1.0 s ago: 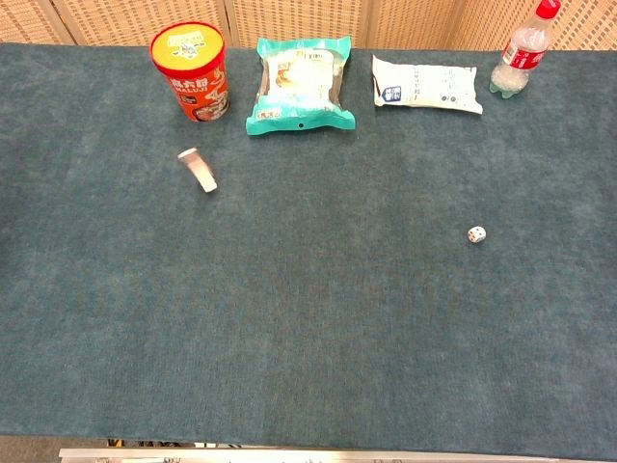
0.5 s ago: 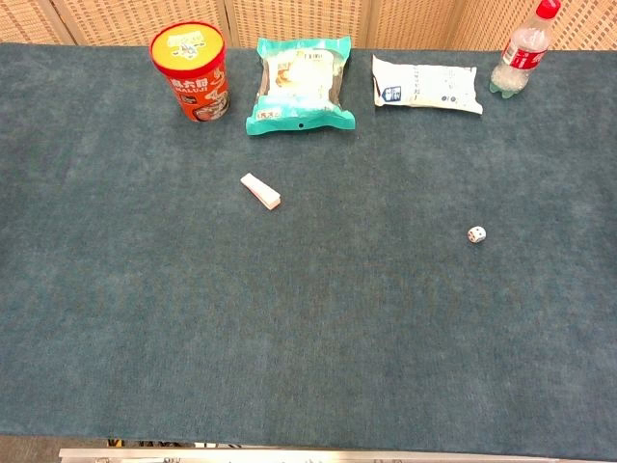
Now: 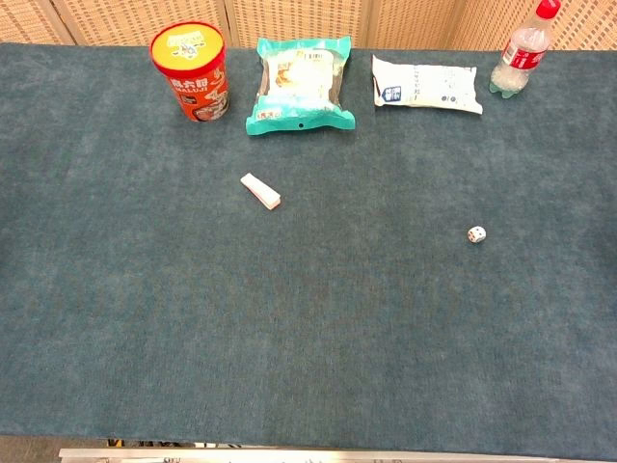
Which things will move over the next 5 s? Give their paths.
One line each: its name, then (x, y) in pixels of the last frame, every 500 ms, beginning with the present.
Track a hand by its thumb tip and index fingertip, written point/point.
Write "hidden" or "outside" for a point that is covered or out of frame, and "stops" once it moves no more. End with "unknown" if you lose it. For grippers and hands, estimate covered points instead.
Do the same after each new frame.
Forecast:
white die: (476, 234) (476, 234) (476, 234) (476, 234) (476, 234) (475, 235) (471, 238) (468, 240) (464, 244) stops
white robot hand: outside (613, 177)/(588, 159) (586, 204)/(551, 185) (547, 222)/(515, 209) (534, 235)/(503, 224) (520, 240)/(491, 230) (511, 243)/(482, 232) (507, 245)/(476, 235) (507, 246)/(476, 235) (508, 248)/(478, 237) (502, 251)/(471, 240)

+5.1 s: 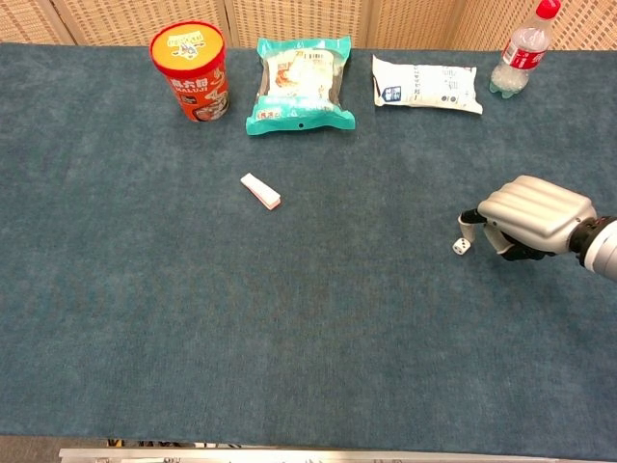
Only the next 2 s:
white die: (462, 246) (457, 251) (452, 258) stops
white robot hand: (500, 252)/(469, 240) (496, 256)/(464, 244) (492, 264)/(460, 255) (510, 247)/(475, 232) (615, 170)/(597, 151)

